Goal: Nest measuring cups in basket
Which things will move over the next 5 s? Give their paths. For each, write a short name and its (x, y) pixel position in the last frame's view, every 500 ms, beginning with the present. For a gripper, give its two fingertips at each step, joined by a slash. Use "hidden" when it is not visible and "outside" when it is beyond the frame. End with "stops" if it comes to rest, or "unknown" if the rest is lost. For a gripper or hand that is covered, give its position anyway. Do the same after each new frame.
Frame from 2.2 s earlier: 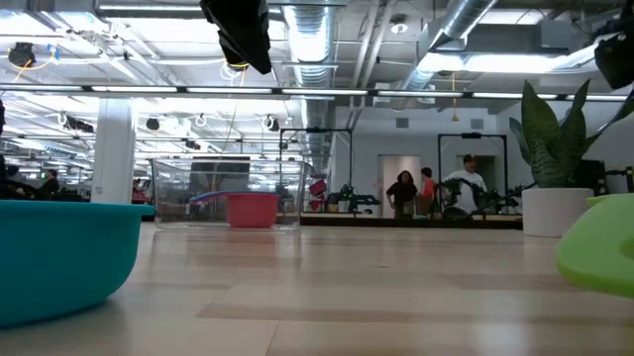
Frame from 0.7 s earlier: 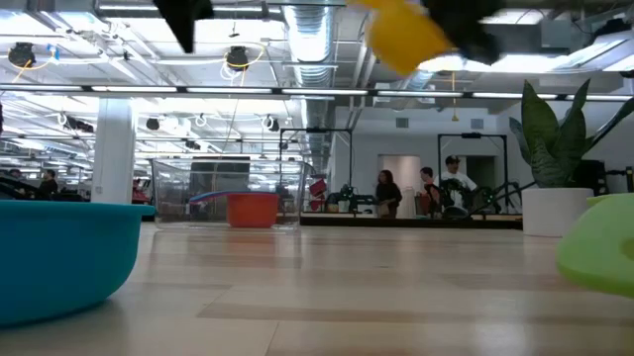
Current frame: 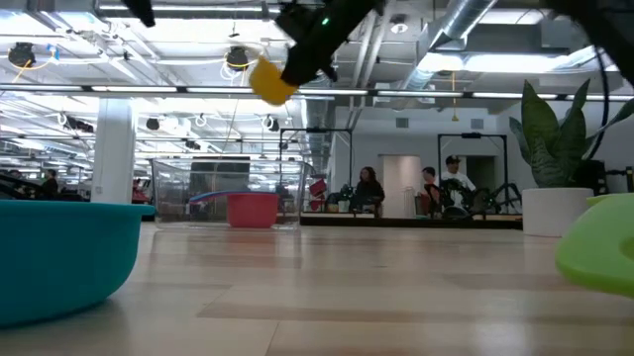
yellow measuring cup: (270, 79) (248, 128) (238, 133) (241, 161) (243, 169) (250, 172) (254, 173) (254, 177) (253, 183) (250, 199) (250, 202)
robot's left gripper: (153, 27)/(153, 27) (185, 34)/(185, 33) (202, 23)/(202, 23) (203, 20)/(203, 20) (205, 15)/(205, 15) (205, 15)/(205, 15) (204, 16)/(204, 16) (201, 16)/(201, 16) (198, 15)/(198, 15) (198, 15)/(198, 15) (185, 28)/(185, 28)
robot's right gripper: (272, 93)/(272, 93) (252, 138)/(252, 138) (243, 140)/(243, 140) (245, 161)/(245, 161) (246, 170)/(246, 170) (258, 176)/(258, 176) (269, 182)/(269, 182) (268, 183)/(271, 184) (262, 181)/(274, 184) (248, 167)/(268, 173) (341, 63)/(346, 73)

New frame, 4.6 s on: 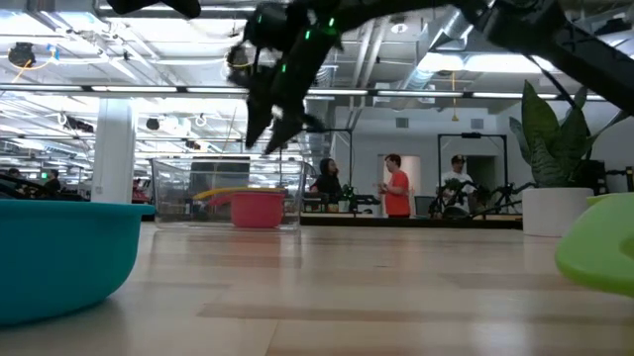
robot's left gripper: (198, 15)/(198, 15) (186, 29)/(186, 29) (181, 31)/(181, 31) (224, 109)/(224, 109) (224, 173)/(224, 173) (204, 191)/(204, 191) (214, 193)/(214, 193) (216, 185)/(216, 185) (216, 196)/(216, 196) (211, 193)/(211, 193) (222, 119)/(222, 119)
robot's right gripper: (246, 146)/(264, 154) (359, 46)/(362, 57) (493, 73)/(493, 79) (488, 79)/(488, 93) (490, 108)/(490, 118) (490, 108)/(490, 118) (487, 108)/(488, 118) (487, 108)/(488, 118) (487, 108)/(488, 118) (487, 108)/(488, 118) (474, 108)/(474, 117)

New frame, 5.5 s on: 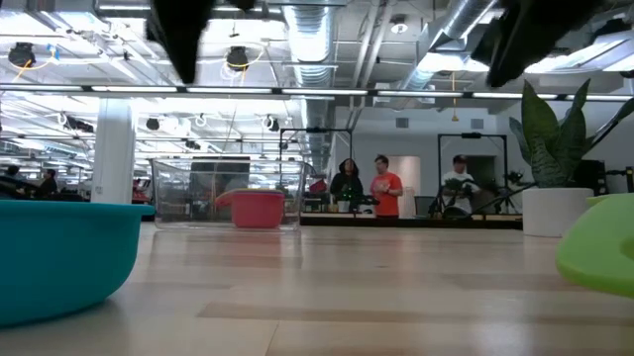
green measuring cup: (600, 245) (600, 245) (600, 245) (600, 245) (600, 245) (600, 245) (600, 245) (601, 246) (575, 224) (419, 96) (265, 21)
robot's left gripper: (192, 85)/(192, 85) outside outside outside outside outside outside outside outside outside outside
robot's right gripper: (515, 63)/(499, 80) outside (603, 35)/(580, 66) (559, 12)/(545, 42) outside/(577, 109) (632, 132)/(563, 162) outside/(579, 174) outside/(599, 240) outside/(613, 297) (384, 136)/(386, 139) (250, 25)/(251, 28)

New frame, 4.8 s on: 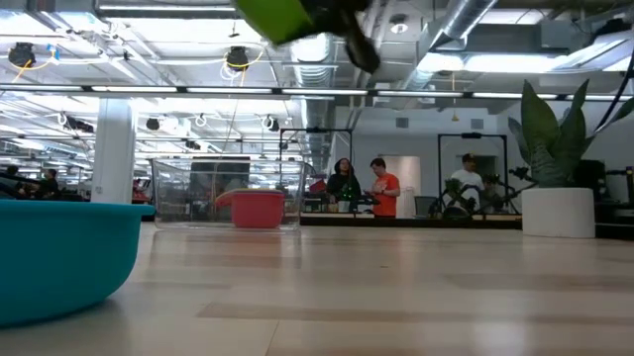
green measuring cup: (273, 14) (252, 32) (254, 106) (241, 139) (258, 162) (256, 159) (254, 157) (253, 157) (253, 164) (250, 177) (243, 191)
robot's right gripper: (266, 37)/(268, 40) (253, 54)/(255, 56) (263, 124)/(265, 126) (258, 162)/(260, 163) (273, 178)/(275, 180) (270, 175)/(275, 178) (268, 174)/(274, 178) (264, 173)/(270, 177) (265, 175)/(271, 179) (261, 172)/(274, 182) (244, 155)/(263, 174)

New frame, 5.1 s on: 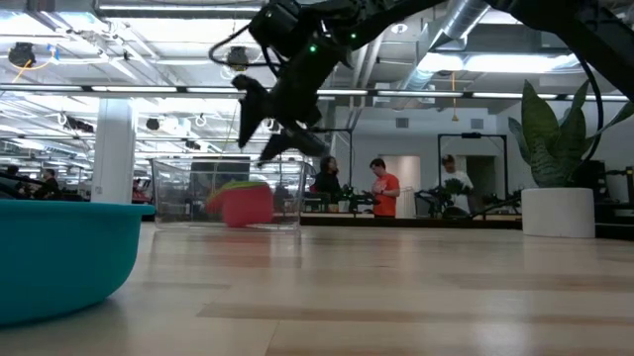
robot's left gripper: outside outside outside outside outside (93, 37)/(93, 37) (164, 53)/(164, 53) (192, 57)/(192, 57) (178, 56)/(178, 56) (177, 55)/(177, 55) (212, 33)/(211, 21)
robot's right gripper: (238, 146)/(256, 166) (185, 60)/(196, 92) outside/(188, 29) (596, 61)/(537, 121) (505, 59)/(487, 46) (493, 67)/(512, 77) (512, 113)/(523, 128) (492, 146)/(498, 150) (441, 97)/(430, 121) (471, 107)/(456, 142) (464, 114)/(454, 149)

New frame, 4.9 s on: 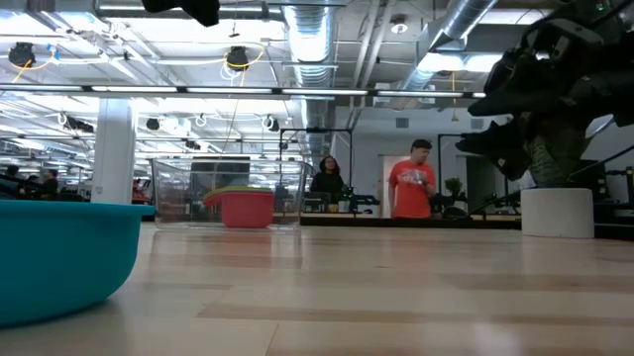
teal measuring cup: (66, 258) (66, 256) (65, 253) (78, 215) (154, 156) (218, 149) (243, 162) (244, 180) (244, 190) stops
robot's left gripper: (213, 24)/(212, 15) (159, 145)/(142, 137) (99, 175)/(63, 168) (66, 271)/(25, 283) (226, 97)/(226, 97) (256, 127)/(256, 127) (260, 170)/(260, 170) (255, 183)/(255, 183) (254, 180)/(252, 182) (238, 65)/(239, 57) (90, 10)/(88, 2)
robot's right gripper: (467, 112)/(455, 147) (466, 124)/(457, 157) (474, 146)/(468, 177) (474, 146)/(468, 177) (473, 144)/(467, 177) (472, 144)/(468, 176) (472, 145)/(468, 177) (472, 144)/(467, 177) (473, 146)/(469, 178) (474, 148)/(470, 181) (475, 152)/(471, 184)

